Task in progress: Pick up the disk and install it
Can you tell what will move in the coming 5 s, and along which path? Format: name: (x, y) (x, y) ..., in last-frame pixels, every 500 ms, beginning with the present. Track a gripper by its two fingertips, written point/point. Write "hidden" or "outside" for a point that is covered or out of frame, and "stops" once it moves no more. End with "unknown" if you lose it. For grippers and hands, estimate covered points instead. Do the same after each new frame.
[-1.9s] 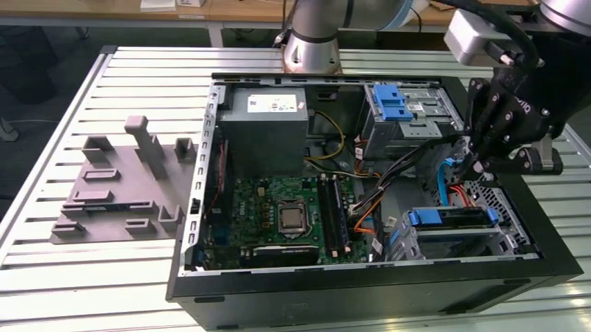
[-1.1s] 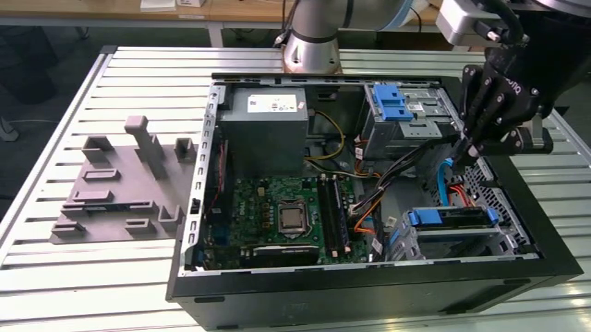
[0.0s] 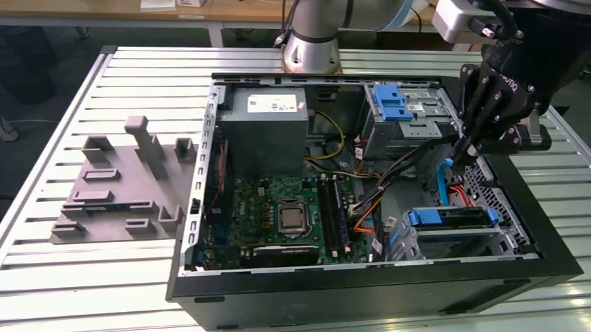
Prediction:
black robot gripper: (451, 166)/(457, 169) (450, 168)/(457, 170) (449, 169)/(456, 172) (448, 170)/(454, 173) (447, 171)/(453, 174) (446, 174)/(453, 176) (445, 176)/(452, 179) (445, 177)/(452, 180) (447, 183)/(453, 185) stops

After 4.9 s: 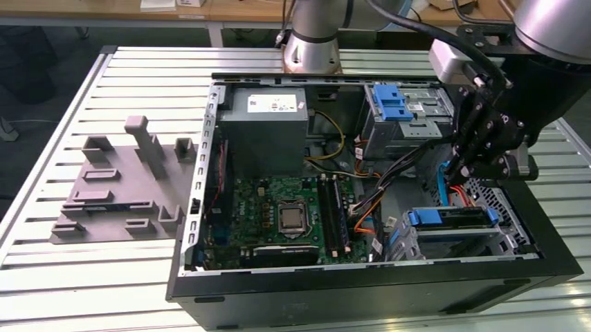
black robot gripper: (445, 182)/(452, 184) (445, 186)/(452, 189) (446, 192)/(453, 195) (448, 199)/(454, 203) (449, 202)/(455, 206) (450, 205)/(456, 209) (448, 207)/(455, 211) stops

